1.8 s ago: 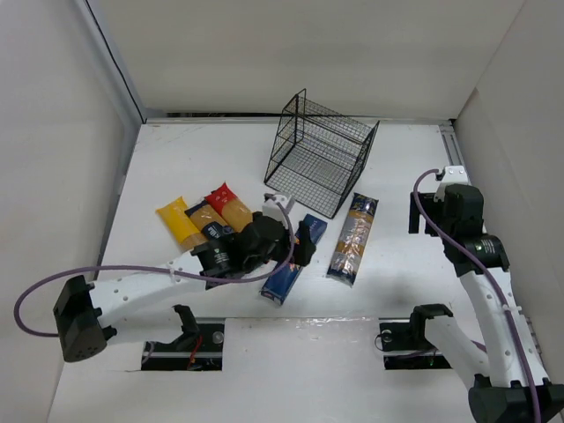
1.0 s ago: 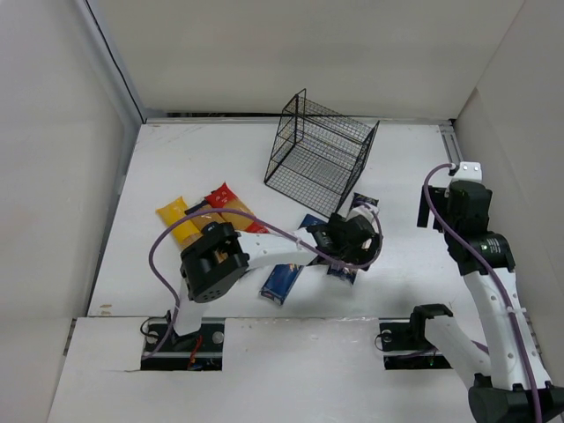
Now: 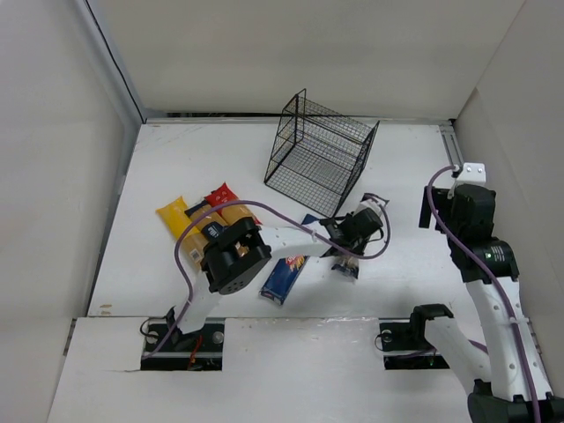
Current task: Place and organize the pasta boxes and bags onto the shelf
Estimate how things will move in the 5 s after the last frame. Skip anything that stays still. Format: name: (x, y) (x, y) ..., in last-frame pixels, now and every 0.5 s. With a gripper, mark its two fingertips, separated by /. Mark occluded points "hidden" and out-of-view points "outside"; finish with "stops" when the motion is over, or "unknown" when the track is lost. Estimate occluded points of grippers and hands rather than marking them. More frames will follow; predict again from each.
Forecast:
clear spaghetti bag with dark ends: (360, 236) (331, 222) (290, 224) (267, 224) (272, 210) (279, 193) (284, 183) stops
robot's left gripper: (355, 242)/(360, 245) (334, 237)/(339, 241) (273, 236)/(279, 239) (262, 231)/(267, 233) (269, 209)/(274, 211) (273, 195)/(278, 197) (268, 170)/(294, 180) (224, 199)/(254, 192) (202, 238)/(227, 218) (229, 241)/(257, 231) (273, 260)/(302, 269)
robot's right gripper: (430, 209)/(468, 212) (435, 208)/(474, 212) (432, 208)/(471, 211) (429, 208)/(467, 210) (428, 208)/(465, 210) (426, 208)/(463, 209) (421, 209)/(458, 210) (376, 218)/(407, 205) (296, 267)/(326, 258) (301, 257)/(333, 261) (379, 250)/(407, 262)

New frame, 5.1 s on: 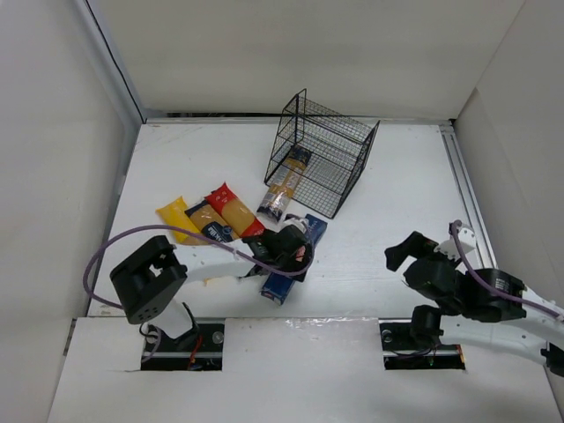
blue Barilla pasta box: (293, 259) (300, 262) (291, 243) (289, 225) (299, 207) (303, 193) stops
robot's left gripper: (274, 261)/(302, 272) (293, 267)/(299, 270) (276, 242)/(283, 245) (282, 230)/(287, 232) (294, 211)/(299, 214) (296, 197)/(301, 199) (267, 197)/(297, 201) (207, 250)/(232, 229) (180, 258)/(200, 231) (179, 256)/(199, 229) (184, 251)/(205, 224)
robot's right gripper: (387, 250)/(416, 262) (388, 247)/(421, 256) (391, 246)/(424, 255) (391, 245)/(425, 254) (392, 244)/(426, 252) (393, 243)/(427, 252) (377, 243)/(414, 240) (286, 237)/(309, 211) (235, 241)/(248, 216) (240, 237)/(251, 217) (241, 229)/(246, 223)

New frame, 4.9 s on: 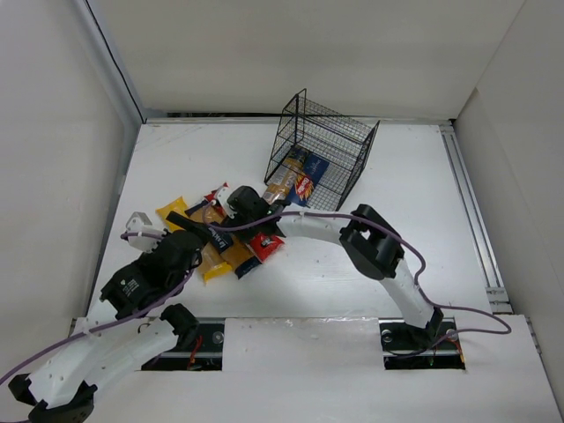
red spaghetti bag: (243, 221) (249, 226) (284, 229) (313, 238) (319, 232) (321, 219) (326, 202) stops
robot's left gripper: (183, 252)/(204, 225) (182, 248)/(203, 221) (182, 243)/(204, 217) (190, 235)/(214, 211) (193, 233)/(217, 210) (199, 234)/(226, 212) (209, 237)/(235, 216) (216, 247)/(242, 226) (220, 257)/(245, 236) (213, 251)/(234, 229) (222, 240)/(226, 237)
robot's right gripper: (241, 235)/(250, 220) (247, 231)/(251, 225) (271, 224)/(276, 221) (314, 241)/(320, 239) (312, 232)/(318, 232) (316, 216)/(322, 217) (324, 198)/(330, 199) (301, 194)/(330, 194) (306, 215)/(338, 210) (340, 230)/(373, 225) (348, 231)/(382, 226)

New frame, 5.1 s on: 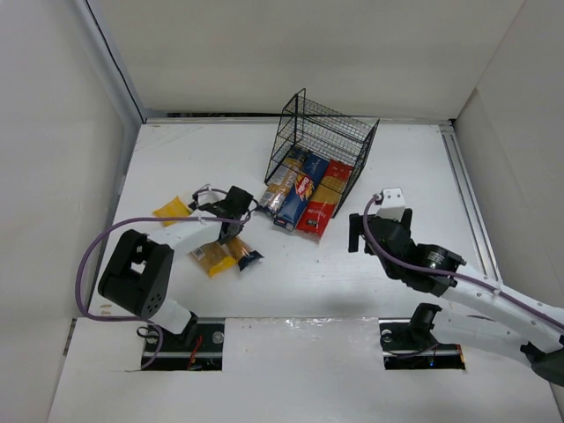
navy-labelled spaghetti bag: (227, 232) (253, 225) (277, 212) (299, 206) (317, 198) (327, 189) (328, 184) stops
yellow spaghetti bag: (194, 237) (194, 237) (194, 237) (194, 237) (194, 237) (194, 237) (194, 237) (194, 237) (194, 237) (194, 237) (210, 224)
robot's left gripper: (225, 235)/(229, 233) (247, 217)/(253, 216) (282, 213)/(288, 214) (299, 204)/(305, 206) (313, 198)/(319, 200) (325, 188)/(330, 191) (327, 183)/(333, 185) (322, 175)/(339, 181) (291, 175)/(323, 179) (185, 252)/(205, 225) (186, 257)/(206, 233)
robot's right gripper: (352, 230)/(386, 226) (364, 231)/(399, 229) (380, 231)/(415, 231) (386, 232)/(422, 233) (386, 234)/(422, 234) (383, 235)/(418, 235) (380, 237)/(415, 236) (379, 238)/(413, 237) (371, 237)/(404, 230) (360, 233)/(392, 221) (360, 235)/(391, 223)

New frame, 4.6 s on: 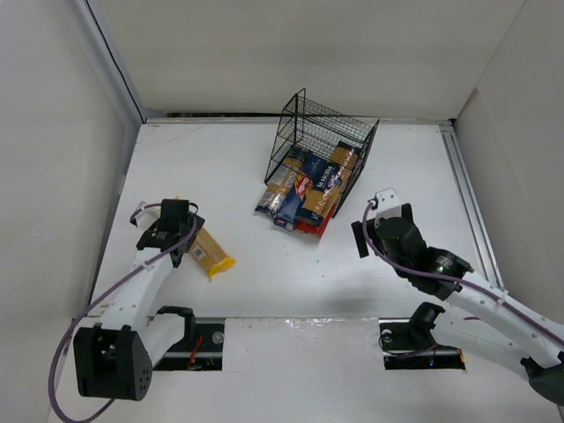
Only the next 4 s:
yellow spaghetti bag: (194, 237) (215, 220) (236, 203) (262, 193) (273, 188) (284, 183) (293, 177) (296, 174) (299, 171)
robot's left gripper: (179, 253)/(196, 225) (189, 253)/(207, 233) (209, 237)/(213, 234) (255, 196)/(261, 196) (267, 197)/(273, 199) (278, 187)/(283, 189) (291, 173)/(296, 175) (292, 152)/(314, 160) (254, 164)/(288, 165)
robot's right gripper: (359, 234)/(391, 222) (360, 235)/(392, 223) (363, 234)/(394, 223) (371, 234)/(403, 224) (375, 233)/(408, 225) (378, 233)/(411, 225) (380, 233)/(413, 226) (379, 236)/(413, 227) (382, 236)/(417, 229)

